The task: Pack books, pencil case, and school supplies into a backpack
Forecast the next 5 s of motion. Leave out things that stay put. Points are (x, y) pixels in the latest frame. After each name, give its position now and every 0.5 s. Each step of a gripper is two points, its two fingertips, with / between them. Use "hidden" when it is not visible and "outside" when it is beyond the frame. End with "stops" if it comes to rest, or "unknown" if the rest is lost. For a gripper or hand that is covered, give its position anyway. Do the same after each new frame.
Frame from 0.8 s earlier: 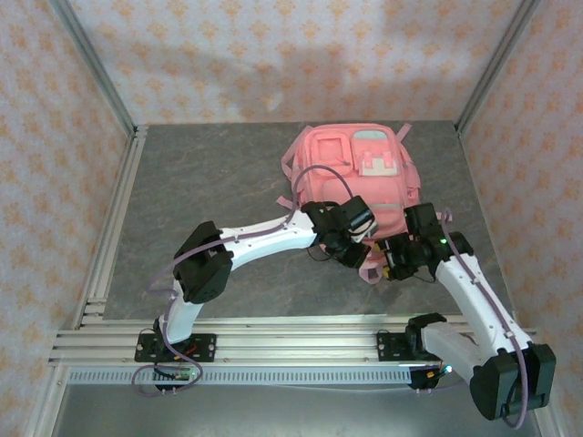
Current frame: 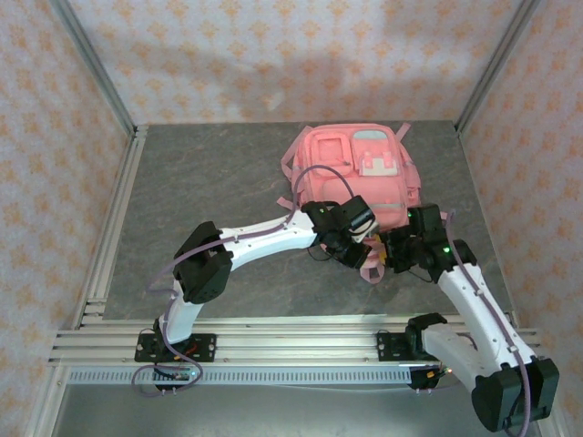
pink backpack: (354, 193) (355, 193) (356, 193) (357, 193) (343, 196) (315, 200) (304, 200) stops
robot's left gripper: (363, 269)/(363, 269) (362, 268)/(362, 268) (330, 253)/(330, 253) (304, 227)/(304, 227) (286, 219)/(286, 219) (248, 234)/(251, 234) (195, 211)/(230, 208) (164, 210)/(199, 208) (177, 209)/(209, 208) (184, 206)/(216, 207) (184, 205)/(216, 206)
robot's right gripper: (370, 242)/(374, 254) (366, 250)/(368, 255) (373, 252)/(373, 252) (377, 251)/(377, 251) (345, 256)/(345, 256) (315, 260)/(338, 265) (349, 190)/(386, 189) (356, 173)/(393, 164) (360, 197)/(393, 188) (381, 213)/(413, 211) (372, 203)/(401, 197)

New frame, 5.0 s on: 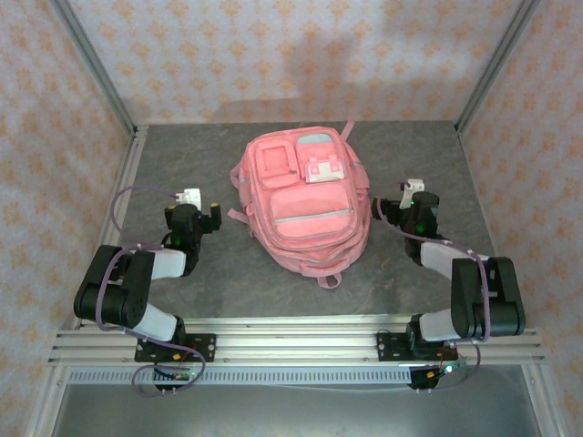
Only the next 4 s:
robot's right gripper: (372, 204)/(401, 197) (387, 212)/(419, 210) (385, 201)/(416, 200) stops

